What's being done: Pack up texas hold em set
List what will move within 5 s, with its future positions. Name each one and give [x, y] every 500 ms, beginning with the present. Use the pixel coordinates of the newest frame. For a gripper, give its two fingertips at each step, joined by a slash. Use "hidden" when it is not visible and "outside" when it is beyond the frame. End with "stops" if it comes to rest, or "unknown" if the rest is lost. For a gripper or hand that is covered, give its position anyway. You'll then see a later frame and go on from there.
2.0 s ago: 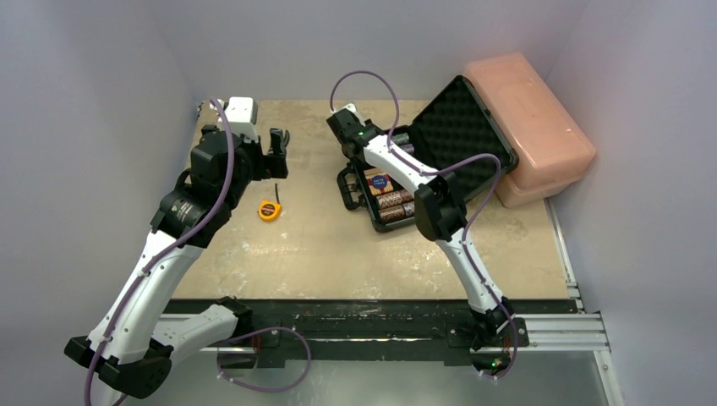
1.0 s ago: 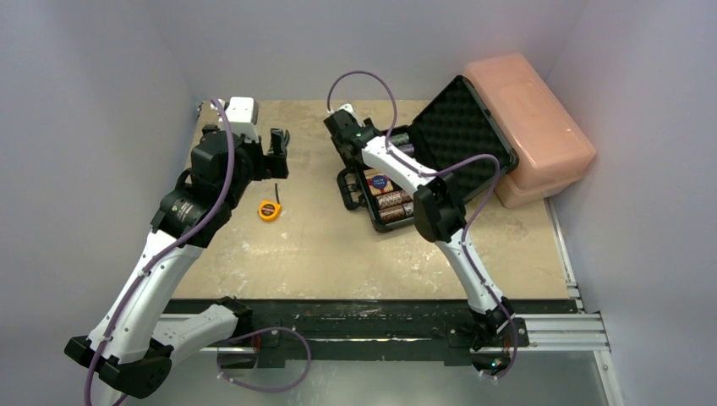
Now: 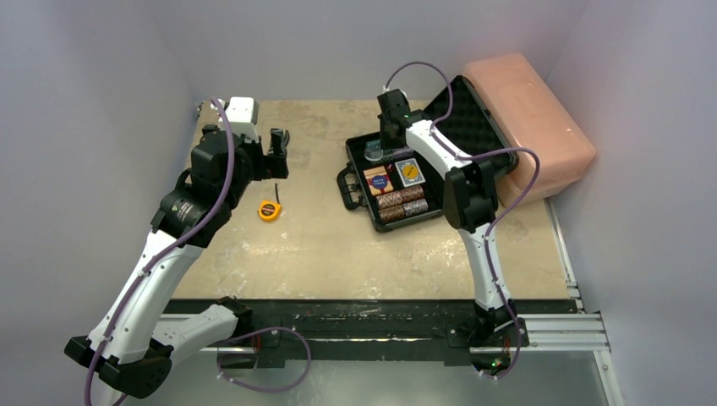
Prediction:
robot's left gripper: [245, 148]/[285, 150] [245, 148]/[285, 150] [244, 147]/[285, 150] [246, 147]/[286, 150] [261, 149]/[299, 154] [290, 163]/[323, 170] stops
robot's right gripper: [386, 145]/[390, 145] [383, 146]/[387, 146] [375, 149]/[379, 148] [375, 140]/[381, 140] [391, 130]/[421, 130] [466, 109]/[497, 120] [467, 109]/[493, 116] [469, 105]/[493, 111] [473, 105]/[490, 110] [476, 106]/[487, 109] [476, 105]/[482, 107]

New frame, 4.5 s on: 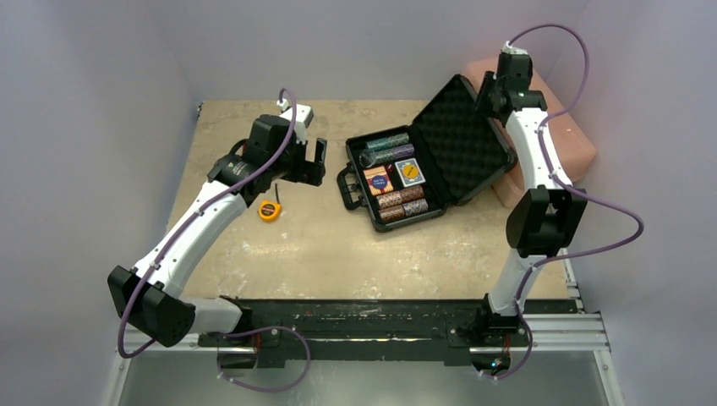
black poker set case: [429, 156] [428, 155] [424, 155] [413, 158] [400, 167] [397, 175] stops
robot's left gripper: [292, 164]/[324, 172] [291, 163]/[324, 171] [291, 163]/[324, 171] [291, 163]/[324, 171] [291, 162]/[324, 170] [290, 161]/[322, 169] [306, 170]/[323, 172] [321, 186]/[326, 185] [325, 191]/[332, 190] [329, 198]/[333, 197] [336, 193]/[336, 193]
robot's right gripper: [476, 106]/[487, 109] [475, 105]/[482, 107] [470, 104]/[476, 105] [435, 104]/[439, 104] [394, 127]/[394, 127] [369, 135]/[381, 134] [377, 158]/[380, 158] [370, 163]/[372, 163] [371, 165]/[373, 165] stops

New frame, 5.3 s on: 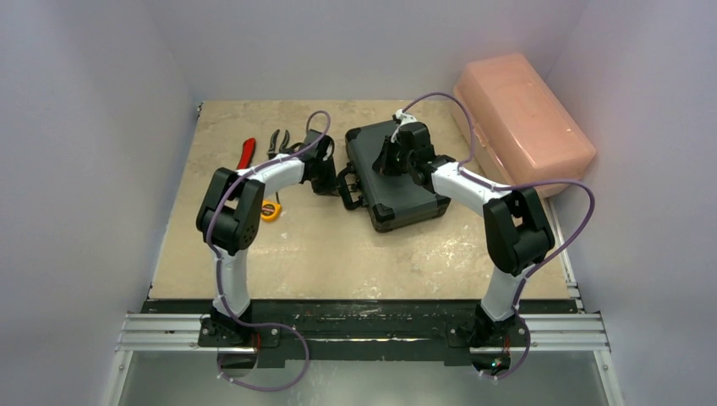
robot's left gripper: [340, 194]/[340, 194] [341, 193]/[341, 193] [343, 191]/[343, 191] [351, 186]/[351, 186] [356, 181]/[356, 181] [357, 183]/[357, 183] [360, 175]/[360, 175] [355, 178]/[355, 178] [351, 189]/[351, 189] stops

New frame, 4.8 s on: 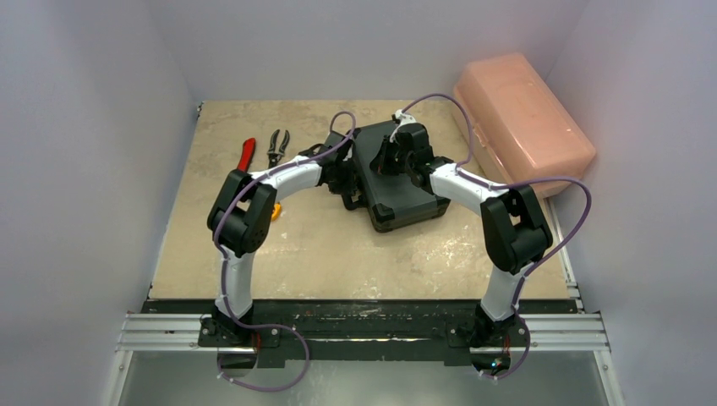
robot's left gripper: [354, 193]/[354, 193] [350, 187]/[350, 187] [352, 182]/[352, 182] [353, 186]/[353, 186] [353, 187]/[353, 187] [349, 185]/[356, 184] [323, 159]/[339, 159] [272, 148]/[306, 152] [242, 165]/[282, 171] [202, 167]/[247, 166] [206, 167]/[250, 167]
robot's right gripper: [371, 168]/[371, 168] [371, 167]/[371, 167] [371, 168]/[371, 168] [371, 167]/[371, 167] [371, 167]/[371, 167] [375, 173]/[376, 173] [372, 169]/[383, 169] [362, 142]/[388, 139] [374, 132]/[403, 124] [394, 149]/[422, 142] [407, 147]/[436, 142]

